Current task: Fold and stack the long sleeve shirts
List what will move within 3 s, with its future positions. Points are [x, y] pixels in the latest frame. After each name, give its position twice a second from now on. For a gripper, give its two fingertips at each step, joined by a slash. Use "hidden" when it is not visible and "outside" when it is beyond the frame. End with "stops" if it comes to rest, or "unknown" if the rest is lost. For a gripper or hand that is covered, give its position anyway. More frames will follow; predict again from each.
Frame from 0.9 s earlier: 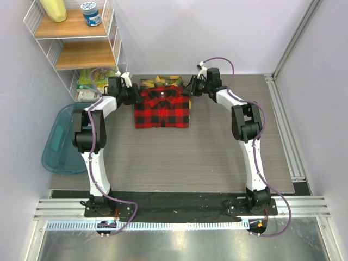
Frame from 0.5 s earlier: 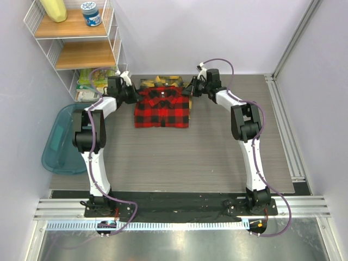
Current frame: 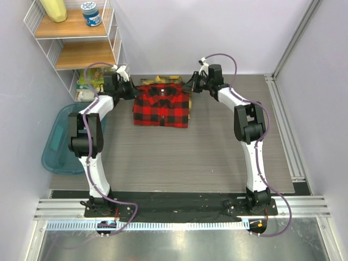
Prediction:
red and black plaid shirt: [162, 105] [161, 103] [161, 100] [162, 94] stops
robot's left gripper: [140, 93]/[140, 93] [140, 90]/[140, 90] [141, 87]/[141, 87] [141, 81]/[141, 81] [143, 82]/[143, 82] [142, 79]/[148, 79] [133, 84]/[148, 84]
robot's right gripper: [181, 89]/[181, 89] [182, 87]/[182, 87] [182, 82]/[182, 82] [183, 76]/[183, 76] [184, 75]/[184, 75] [184, 78]/[190, 79] [192, 78]/[204, 78]

